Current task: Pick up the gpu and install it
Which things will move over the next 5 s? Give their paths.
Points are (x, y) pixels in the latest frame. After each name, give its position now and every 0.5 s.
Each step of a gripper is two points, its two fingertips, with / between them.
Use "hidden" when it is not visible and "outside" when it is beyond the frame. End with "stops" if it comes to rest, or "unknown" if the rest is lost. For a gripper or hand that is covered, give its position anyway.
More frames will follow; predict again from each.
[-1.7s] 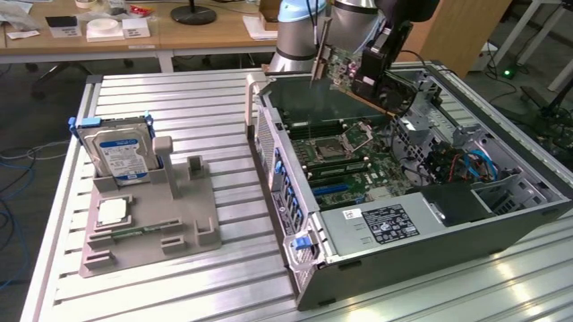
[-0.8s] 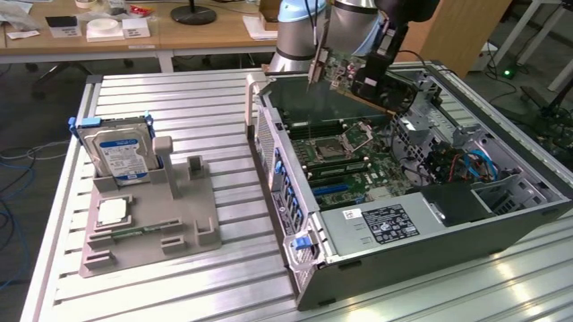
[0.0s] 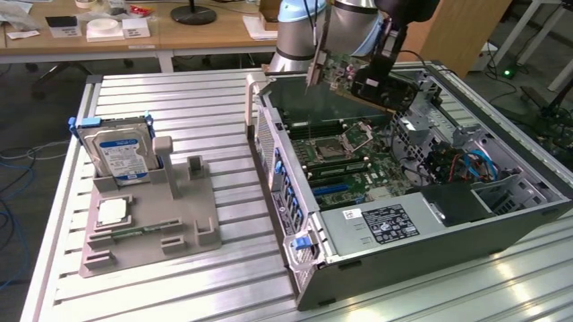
graphics card: (363, 80) (363, 82) (364, 83) (365, 84) (365, 86) (366, 87) (367, 87) stops
robot gripper: (367, 97)/(369, 90) (369, 98)/(370, 91) (370, 99)/(371, 92) (372, 100)/(373, 94) (374, 102)/(374, 95) (375, 103)/(375, 96) (377, 104)/(376, 96) stops

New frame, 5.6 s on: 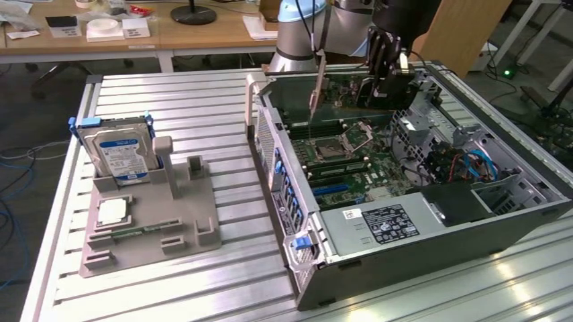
graphics card: (367, 91) (366, 93) (364, 94) (363, 97) (362, 100) (361, 105) (360, 110) (358, 114) (356, 117) (354, 121) (352, 125)
robot gripper: (379, 106)/(377, 99) (378, 108)/(376, 101) (377, 109)/(375, 102) (376, 111)/(374, 104) (375, 114)/(372, 107) (374, 118)/(371, 111) (372, 122)/(370, 115) (371, 125)/(368, 118) (369, 128)/(366, 121) (367, 131)/(364, 124) (366, 134)/(363, 127)

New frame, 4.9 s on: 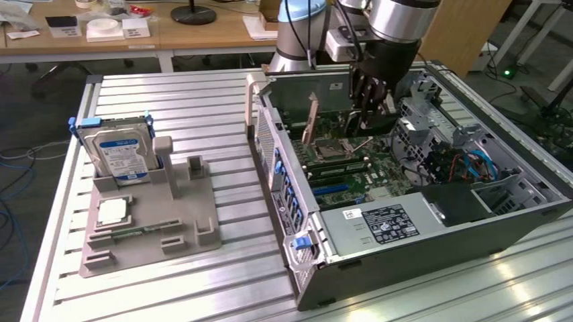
graphics card: (352, 123) (353, 129) (353, 133) (352, 138) (351, 142) (349, 146) (348, 148) (346, 149) (345, 151) stops
robot gripper: (365, 133)/(363, 126) (366, 139)/(363, 131) (365, 142)/(362, 135) (364, 146)/(361, 139) (363, 150)/(360, 143) (361, 154)/(359, 147) (360, 156)/(358, 149) (359, 157)/(356, 150) (357, 159)/(354, 152) (356, 161)/(353, 154) (354, 163)/(352, 156)

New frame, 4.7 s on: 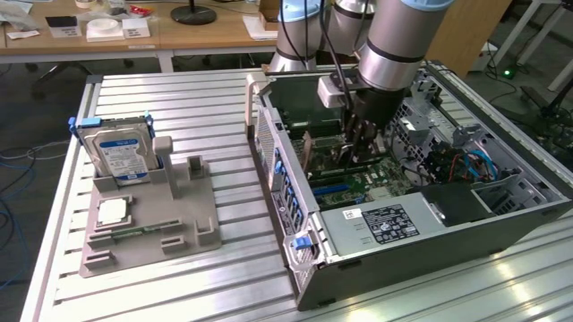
graphics card: (343, 153) (342, 156) (340, 158) (339, 160) (337, 164) (335, 166) (333, 169) (332, 171) (330, 172) stops
robot gripper: (355, 162)/(353, 155) (354, 164)/(351, 157) (352, 167)/(349, 160) (351, 169)/(348, 162) (349, 172)/(346, 165) (347, 174)/(345, 167) (346, 177)/(343, 170) (344, 179)/(341, 171) stops

